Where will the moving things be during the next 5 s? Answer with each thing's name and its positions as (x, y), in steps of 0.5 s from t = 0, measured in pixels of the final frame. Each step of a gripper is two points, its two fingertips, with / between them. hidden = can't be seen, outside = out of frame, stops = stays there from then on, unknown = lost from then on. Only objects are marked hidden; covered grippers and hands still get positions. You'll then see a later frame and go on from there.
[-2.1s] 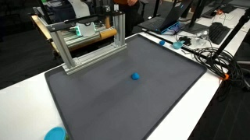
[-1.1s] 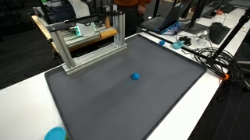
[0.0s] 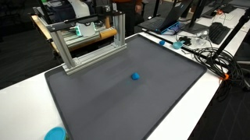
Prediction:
gripper: outside outside (102, 4)/(115, 3) (101, 6)/(115, 4) (98, 5)/(112, 3) (100, 1)/outside (100, 2)/(114, 0) (101, 5)/(115, 4) (101, 10)/(114, 8) (100, 12)/(112, 10) (100, 12)/(110, 10)

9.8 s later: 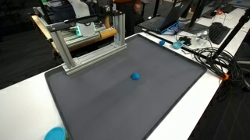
wooden roller: (108, 30) (109, 30) (109, 30) (109, 30) (111, 30) (123, 33) (134, 35) (141, 40) (143, 49) (145, 57) (140, 63)
gripper: (98, 8)/(111, 7) (99, 8)/(112, 7) (102, 10)/(110, 9) (102, 11)/(109, 9) (103, 11)/(109, 10) (122, 6)/(128, 5) (139, 10)/(147, 10) (140, 13)/(147, 13) (140, 24)/(148, 22) (142, 35)/(150, 32) (140, 40)/(148, 37)

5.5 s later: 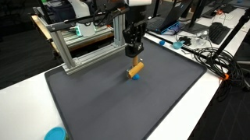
wooden roller: (135, 67) (136, 67) (136, 68) (135, 69) (136, 69) (136, 66) (137, 68) (139, 70) (139, 74) (137, 76) (137, 74)
gripper: (133, 50)/(138, 47) (134, 49)/(138, 45) (133, 51)/(138, 47) (133, 52)/(137, 48) (133, 52)/(138, 48) (132, 48)/(137, 44) (136, 48)/(140, 45) (137, 53)/(142, 49) (137, 58)/(142, 54) (134, 60)/(139, 56) (134, 59)/(140, 54)

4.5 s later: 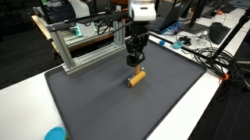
wooden roller: (137, 76) (137, 74) (136, 73) (133, 72) (131, 71) (129, 71) (129, 71) (129, 70) (129, 70) stops
blue play dough: (134, 77) (134, 77) hidden hidden (132, 76) (131, 76) stops
gripper: (134, 60)/(139, 56) (134, 59)/(140, 54) (132, 57)/(137, 53) (130, 58)/(136, 54) (128, 57)/(134, 53) (127, 56)/(133, 53) (127, 56)/(132, 52) (129, 55)/(135, 52) (131, 53)/(135, 51) (128, 56)/(134, 53) (122, 58)/(128, 54)

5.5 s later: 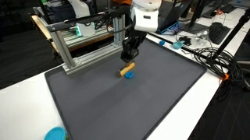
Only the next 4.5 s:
wooden roller: (127, 68) (128, 69) (129, 71) (131, 72) (133, 73) (137, 76) (142, 70) (140, 65) (134, 63) (129, 61)
gripper: (127, 56)/(133, 52) (130, 55)/(135, 51) (130, 59)/(136, 55) (133, 60)/(139, 56) (135, 61)/(140, 57) (137, 62)/(143, 58) (146, 62)/(151, 57) (141, 34)/(143, 29) (135, 39)/(134, 33) (135, 46)/(133, 40)

